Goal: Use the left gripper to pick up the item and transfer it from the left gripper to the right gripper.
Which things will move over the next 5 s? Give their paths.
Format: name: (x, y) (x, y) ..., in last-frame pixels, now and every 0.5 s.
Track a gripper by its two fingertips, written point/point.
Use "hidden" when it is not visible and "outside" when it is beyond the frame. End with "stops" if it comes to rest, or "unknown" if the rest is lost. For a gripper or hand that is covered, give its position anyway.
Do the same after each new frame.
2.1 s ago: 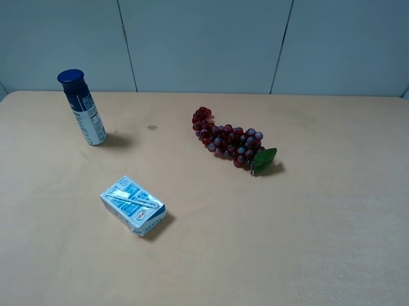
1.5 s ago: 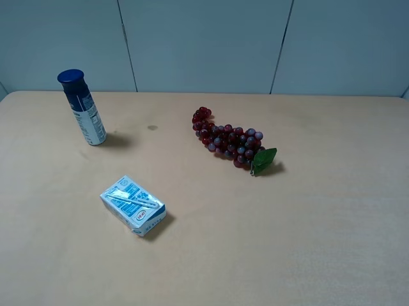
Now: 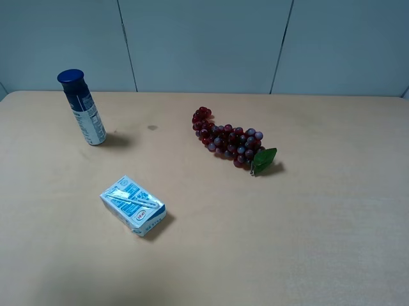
white bottle with blue cap: (84, 108) (84, 108) (84, 108) (84, 108) (84, 108) (84, 108) (84, 108) (88, 95) (90, 71) (106, 74) (135, 95)
left gripper: outside (0, 51)/(15, 48) (12, 58)/(60, 56) (38, 83)/(90, 82) (56, 99)/(103, 102) (61, 98)/(104, 103) (65, 99)/(95, 102) (71, 87)/(95, 88) (70, 63)/(96, 63) (84, 66)/(111, 62) (112, 88)/(137, 81)

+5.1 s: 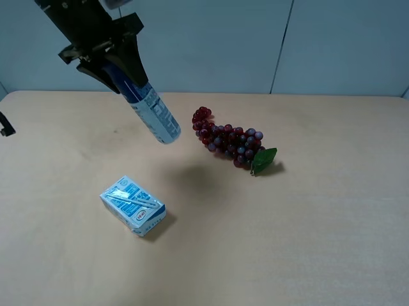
white bottle with blue cap: (142, 101) (172, 117) (186, 120) (192, 119) (194, 118) (196, 116) (198, 113) (199, 113) (197, 116) stops
left gripper: (119, 93)/(144, 85) (146, 110)/(168, 95) (160, 116)/(180, 97) (166, 117)/(185, 96) (167, 116)/(186, 94) (169, 114)/(187, 91) (171, 112)/(189, 88) (171, 112)/(189, 87) (170, 113)/(189, 90) (169, 114)/(189, 90) (169, 113)/(191, 84)
right gripper: outside outside outside (376, 157)/(408, 128) (338, 155)/(373, 124) (271, 152)/(309, 119) (203, 149)/(244, 113) (188, 158)/(225, 119) (196, 152)/(219, 127) (198, 149)/(217, 129) (199, 150)/(218, 130)

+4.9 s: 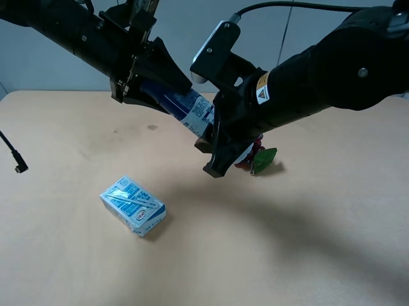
white bottle with blue cap: (197, 117) (199, 123) (199, 123) (199, 123) (199, 123) (199, 123) (198, 123) (198, 123) (198, 123) (211, 108) (266, 85)
left gripper: (169, 114)/(189, 90) (167, 105)/(206, 53) (141, 87)/(169, 41) (72, 43)/(101, 8) outside outside outside outside outside outside outside
right gripper: (198, 149)/(217, 129) (201, 156)/(220, 135) (201, 156)/(220, 135) (201, 156)/(220, 135) (201, 156)/(220, 135) (201, 157)/(219, 135) (200, 157)/(219, 135) (199, 157)/(218, 135) (199, 158)/(218, 136) (205, 143)/(227, 124) (254, 118)/(282, 102)

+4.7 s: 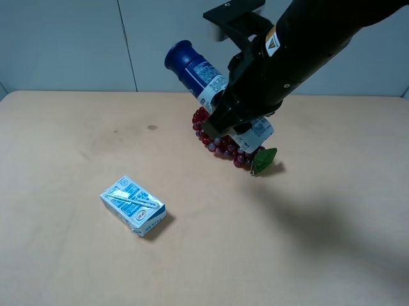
white bottle with blue cap: (219, 97) (301, 78) (339, 121) (331, 139) (327, 149) (325, 155) (322, 160) stops
right gripper: (208, 133)/(234, 115) (288, 109)/(319, 95) (323, 145)/(354, 134) (316, 159)/(345, 150) (313, 168)/(340, 159) (311, 173)/(338, 164) (306, 162)/(342, 157) (312, 139)/(356, 137) (344, 114)/(388, 115) (384, 113)/(408, 115) outside

